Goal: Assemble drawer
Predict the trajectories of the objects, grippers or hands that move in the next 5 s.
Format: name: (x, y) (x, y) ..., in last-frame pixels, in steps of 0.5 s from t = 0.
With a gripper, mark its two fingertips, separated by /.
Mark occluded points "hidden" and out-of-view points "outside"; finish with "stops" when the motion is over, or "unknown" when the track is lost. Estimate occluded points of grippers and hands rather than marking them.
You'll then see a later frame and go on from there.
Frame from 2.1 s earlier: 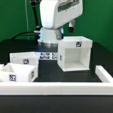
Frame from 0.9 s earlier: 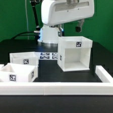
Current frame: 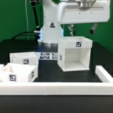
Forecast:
white drawer housing: (75, 53) (75, 53) (75, 53) (74, 53) (73, 53) (70, 55) (67, 59) (66, 59) (66, 59) (71, 58) (77, 59)
gripper: (75, 35)/(91, 34) (77, 36)/(92, 35) (78, 43)/(93, 42) (82, 43)/(87, 42) (84, 43)/(85, 43) (81, 43)/(82, 42) (79, 47)/(80, 47) (80, 48)/(81, 48) (80, 48)/(81, 48) (83, 48)/(83, 48) (83, 51)/(84, 51)

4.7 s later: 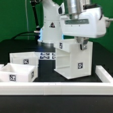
white drawer housing: (73, 58) (80, 61) (88, 63) (91, 65) (91, 66) stops
gripper: (82, 49)/(83, 49) (86, 52)/(86, 52) (95, 55)/(96, 55) (98, 56)/(98, 56) (98, 56)/(101, 57) (94, 54)/(104, 57) (78, 32)/(93, 30) (73, 32)/(89, 29) (44, 42)/(62, 42) (36, 52)/(54, 52) (30, 58)/(48, 59)

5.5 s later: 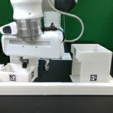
white drawer with knob: (17, 75) (18, 75) (18, 75) (20, 72) (23, 69) (25, 65) (30, 67) (34, 68) (43, 69) (48, 69) (53, 71)
gripper: (26, 68)/(44, 70) (27, 74)/(44, 76) (31, 75)/(41, 76) (35, 75)/(37, 75) (37, 73)/(38, 73) (42, 64)/(43, 64) (42, 65)/(43, 65) (41, 65)/(42, 64) (41, 65)/(42, 65) (41, 64)/(41, 64) (45, 68)/(45, 67)

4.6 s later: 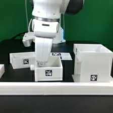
white drawer with knob: (48, 69) (54, 72) (57, 74) (62, 75) (64, 76) (67, 77) (66, 77) (70, 78) stops
gripper: (41, 64)/(41, 64) (47, 69)/(47, 68) (48, 69)/(48, 69) (54, 71)/(54, 71) (55, 72)/(55, 71) (58, 73)/(58, 72) (58, 73)/(58, 73) (61, 74)/(61, 73) (61, 75)/(60, 71) (61, 67)/(60, 61) (45, 63)/(44, 57)

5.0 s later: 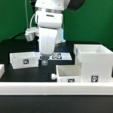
white drawer with knob: (70, 78) (70, 78) (70, 78) (70, 78) (77, 77) (86, 77) (89, 77) stops
gripper: (45, 63)/(44, 57) (39, 70)/(37, 63) (45, 76)/(42, 68) (49, 78)/(46, 69) (62, 78)/(57, 69) (70, 79)/(66, 70) (72, 78)/(68, 68) (55, 72)/(51, 64) (40, 55)/(41, 51) (39, 55)/(41, 51) (26, 51)/(33, 48)

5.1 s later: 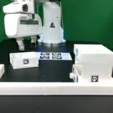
white drawer tray: (24, 60) (24, 60) (24, 60) (24, 60) (24, 60) (24, 60) (24, 60) (24, 60) (28, 58) (34, 56) (39, 56)
gripper: (23, 50)/(32, 47) (18, 49)/(32, 47) (23, 53)/(38, 52) (26, 54)/(41, 52) (27, 57)/(41, 55) (27, 62)/(41, 60) (31, 61)/(38, 60) (34, 60)/(35, 60) (37, 59)/(38, 59) (45, 53)/(46, 53) (45, 54)/(45, 54)

